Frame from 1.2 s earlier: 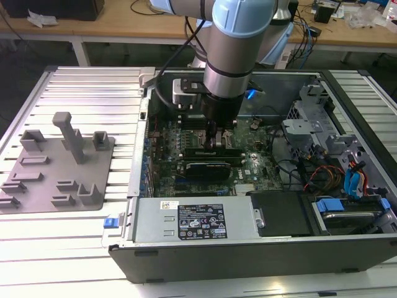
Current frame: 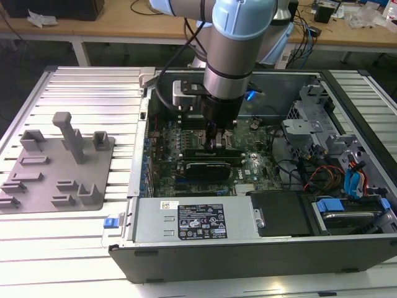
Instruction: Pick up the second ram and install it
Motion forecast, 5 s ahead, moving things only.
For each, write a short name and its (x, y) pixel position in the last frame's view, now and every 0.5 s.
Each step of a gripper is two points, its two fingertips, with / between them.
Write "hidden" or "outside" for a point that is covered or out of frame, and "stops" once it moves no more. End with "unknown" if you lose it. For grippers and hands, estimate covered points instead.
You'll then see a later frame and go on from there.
gripper: (203, 160)/(203, 160) (203, 161)/(203, 161) (203, 161)/(203, 161) (203, 160)/(203, 163) (204, 155)/(204, 157) (206, 154)/(206, 157) (210, 154)/(210, 157) stops

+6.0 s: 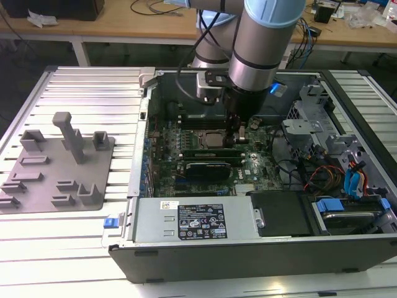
gripper: (222, 155)/(222, 155) (228, 155)/(228, 155) (235, 155)/(235, 155) (238, 156)/(238, 156) (236, 157)/(236, 157) (235, 157)/(235, 157) (234, 158)/(234, 158) (234, 159)/(234, 159) (234, 159)/(234, 159) (234, 159)/(234, 159) (235, 155)/(235, 155)

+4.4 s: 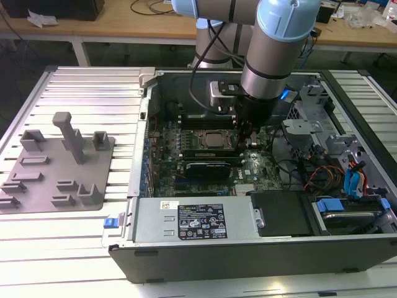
gripper: (234, 160)/(234, 160) (235, 156)/(235, 156) (234, 155)/(234, 155) (227, 155)/(227, 155) (214, 155)/(214, 155) (204, 155)/(204, 155) (199, 156)/(199, 156) (197, 157)/(197, 157) stops

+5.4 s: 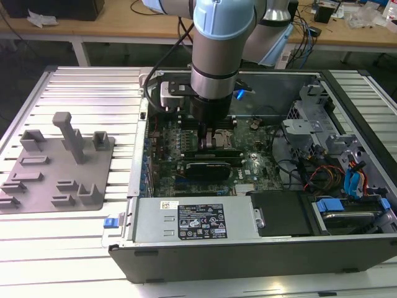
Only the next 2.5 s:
gripper: (197, 160)/(197, 160) (197, 160)/(197, 160) (197, 158)/(197, 158) (197, 153)/(197, 153) (199, 153)/(199, 153) (212, 153)/(212, 153)

